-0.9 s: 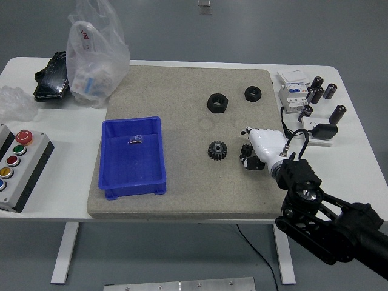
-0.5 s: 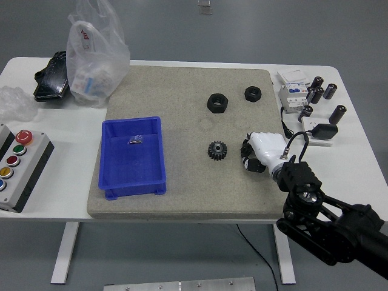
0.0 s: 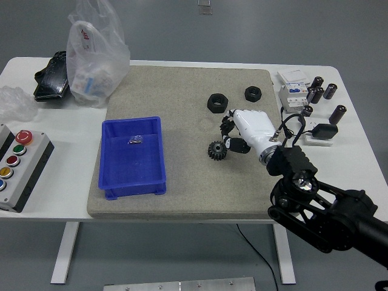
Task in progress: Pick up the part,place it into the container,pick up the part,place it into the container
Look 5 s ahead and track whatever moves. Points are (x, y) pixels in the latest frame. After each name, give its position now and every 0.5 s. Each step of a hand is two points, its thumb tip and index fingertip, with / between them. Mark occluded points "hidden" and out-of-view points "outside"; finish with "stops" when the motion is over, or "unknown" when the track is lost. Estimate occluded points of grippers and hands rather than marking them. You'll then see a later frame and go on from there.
small black gear: (227, 127) (132, 143) (135, 160) (142, 164) (139, 161) (135, 158) stops
large black gear: (217, 150) hidden hidden hidden hidden hidden (217, 150) (217, 151) (211, 147) (177, 131) (131, 150)
white five-fingered robot hand: (224, 135)/(224, 120) (131, 152)/(125, 136) (133, 167)/(128, 153) (142, 170)/(136, 158) (142, 167)/(132, 151) (157, 159)/(143, 130) (206, 153)/(204, 121) (211, 167)/(212, 135) (210, 157)/(208, 136) (179, 143)/(173, 119) (137, 163)/(122, 137)

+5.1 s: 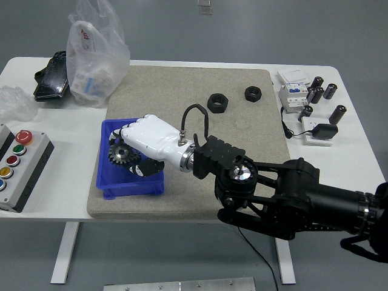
large black gear: (121, 154) (137, 166) (135, 168) (138, 167) (132, 169) (121, 181) stops
white five-fingered robot hand: (129, 167)/(112, 141) (142, 177)/(128, 155) (140, 179)/(126, 157) (142, 178)/(129, 156) (141, 175)/(126, 152) (151, 159)/(137, 134) (196, 116)/(199, 89) (255, 98)/(262, 78) (281, 102)/(290, 85) (280, 98)/(288, 83) (277, 97)/(285, 83)

